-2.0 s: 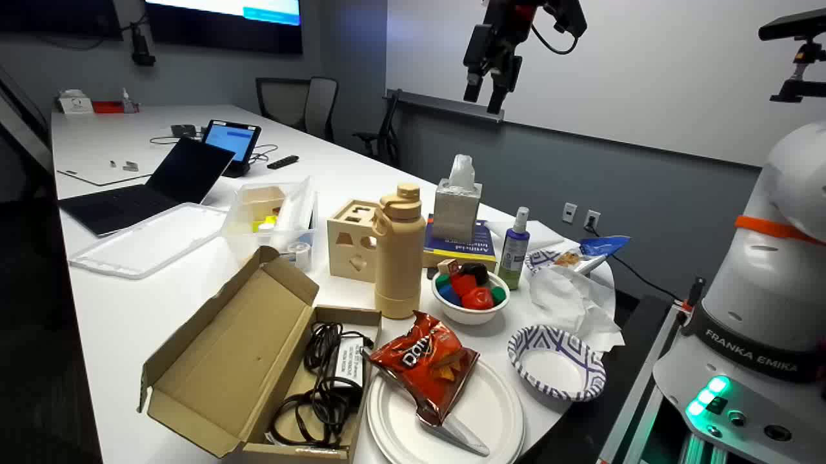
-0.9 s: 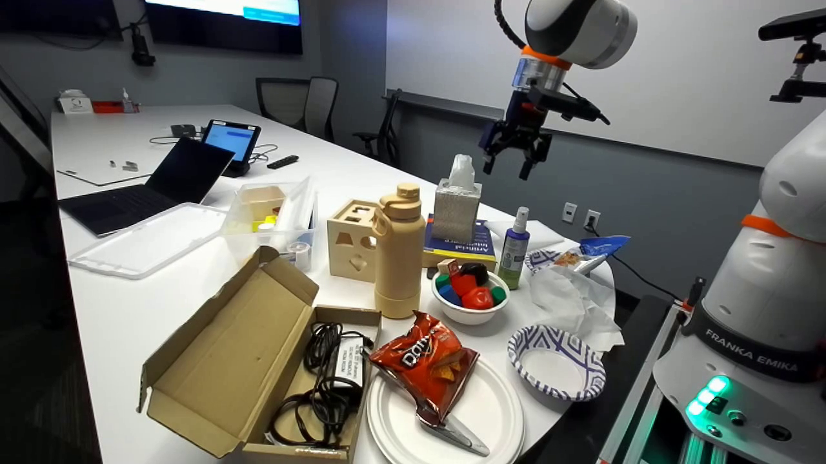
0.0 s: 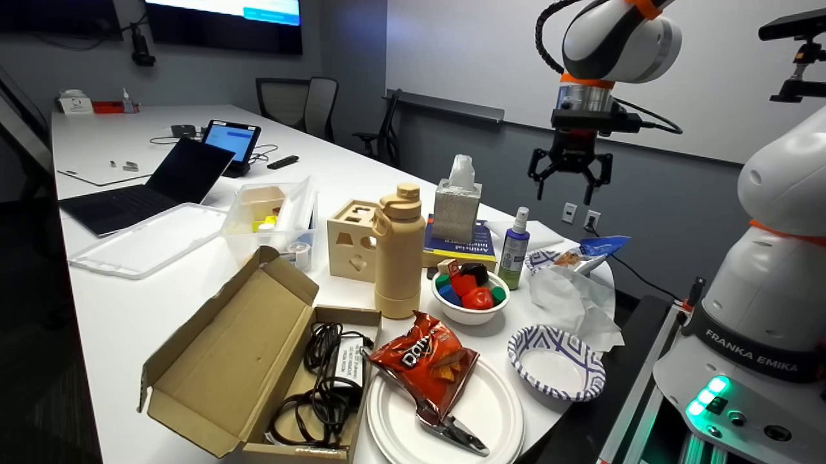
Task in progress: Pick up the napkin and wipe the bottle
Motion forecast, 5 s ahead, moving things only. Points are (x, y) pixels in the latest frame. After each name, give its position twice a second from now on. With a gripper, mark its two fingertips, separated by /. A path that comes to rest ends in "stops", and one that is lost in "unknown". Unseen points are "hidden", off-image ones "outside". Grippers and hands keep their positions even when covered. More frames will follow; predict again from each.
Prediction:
white paper napkin: (574, 307) (574, 307) (574, 307) (574, 307) (574, 307) (569, 309) (565, 312) (556, 297) (542, 263) (527, 228) (492, 214)
gripper: (585, 204)/(541, 200) (593, 231)/(549, 229) (590, 251)/(547, 248) (589, 264)/(546, 261) (584, 279)/(542, 274) (572, 290)/(550, 287) (556, 291)/(556, 291) (554, 278)/(553, 278) (554, 237)/(553, 236) (533, 192)/(533, 192) (469, 166)/(469, 166)

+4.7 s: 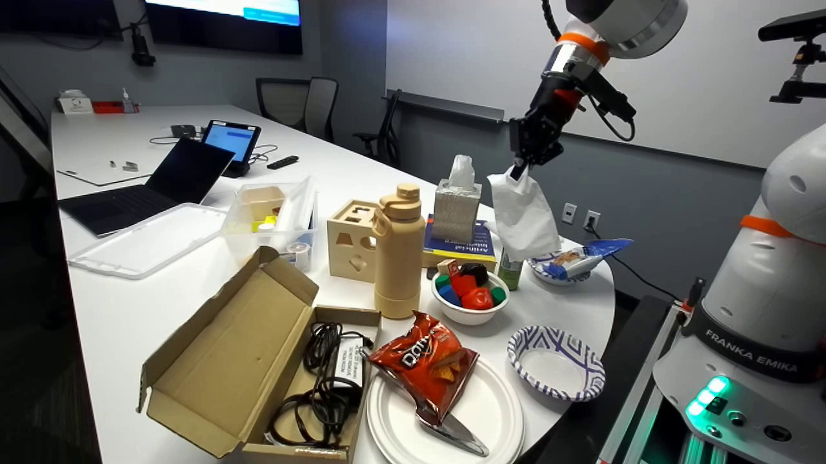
white paper napkin: (523, 217) (476, 213) (430, 209) (421, 210) (418, 211) (408, 198) (404, 193) (405, 196) (412, 195) (424, 202) (421, 200)
gripper: (516, 182)/(516, 182) (446, 163)/(446, 163) (418, 176)/(418, 176) (413, 179)/(412, 179) (407, 182)/(406, 182) (399, 176)/(398, 176) (400, 183)/(399, 183) (403, 182)/(403, 182) (418, 187)/(418, 187) (432, 186)/(432, 186) (428, 184)/(428, 184)

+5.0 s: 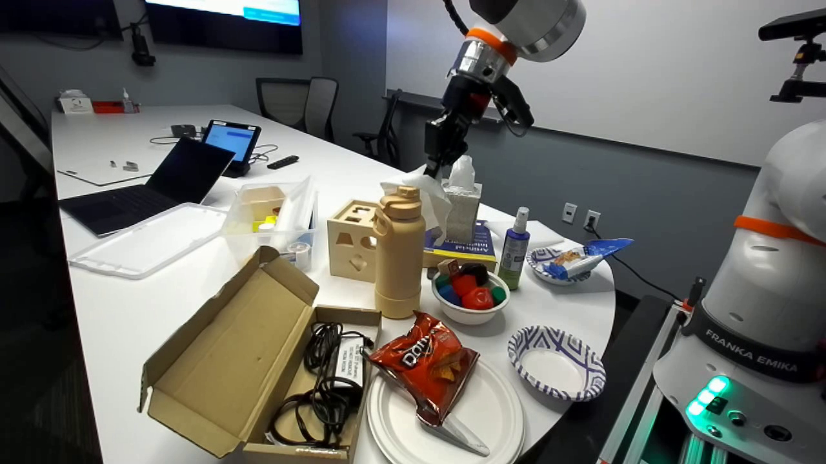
white paper napkin: (421, 200) (421, 202) (422, 205) (412, 198) (410, 202) (414, 203) (418, 204) (420, 205) (416, 206) (411, 206) (397, 197)
gripper: (428, 184)/(428, 184) (421, 188)/(420, 188) (409, 176)/(409, 176) (404, 185)/(403, 184) (407, 186)/(406, 186) (419, 188)/(418, 188) (425, 188)/(425, 188) (418, 179)/(418, 179) (414, 188)/(413, 188) (405, 182)/(405, 182) (397, 179)/(396, 179)

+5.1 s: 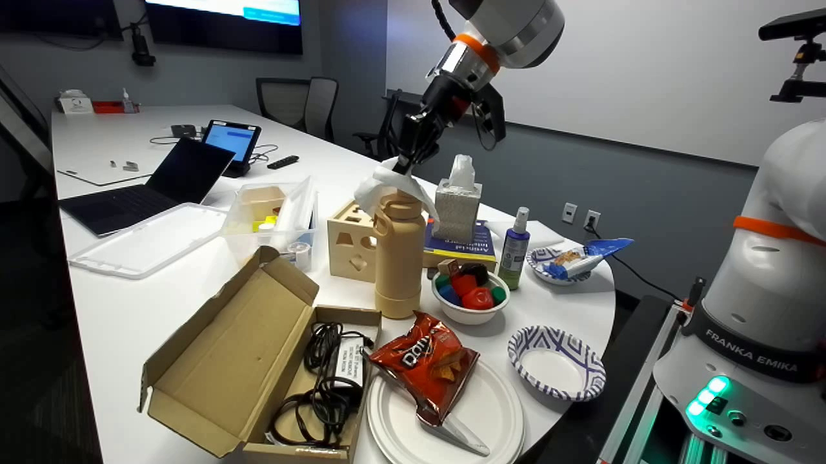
white paper napkin: (395, 195) (396, 196) (411, 195) (426, 204) (436, 208) (451, 201) (477, 199) (526, 216) (547, 229) (549, 232) (538, 223)
gripper: (397, 180)/(397, 180) (401, 184)/(400, 184) (415, 181)/(415, 181) (433, 187)/(432, 186) (426, 182)/(426, 182) (425, 173)/(425, 173) (466, 164)/(465, 164) (514, 182)/(513, 182) (534, 193)/(533, 193) (549, 205)/(549, 205) (536, 191)/(535, 191)

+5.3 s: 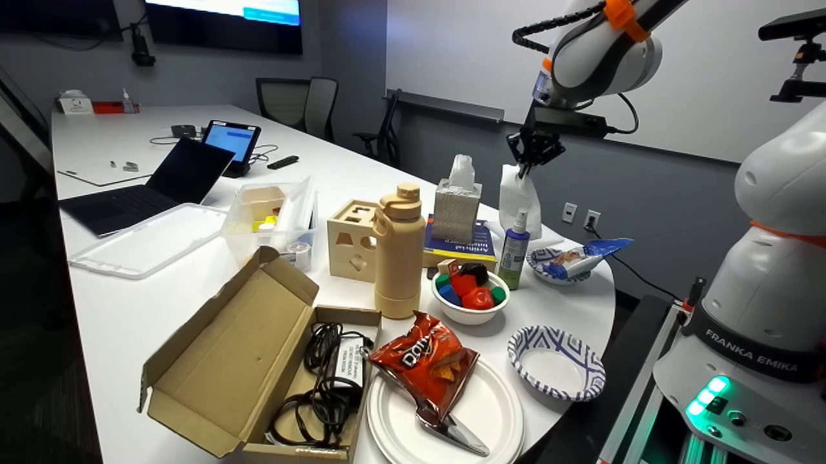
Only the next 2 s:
white paper napkin: (519, 206) (501, 218) (494, 223) (498, 226) (507, 226)
gripper: (522, 177)/(521, 177) (501, 192)/(501, 192) (499, 201)/(487, 199) (506, 187)/(476, 181) (514, 159)/(479, 156)

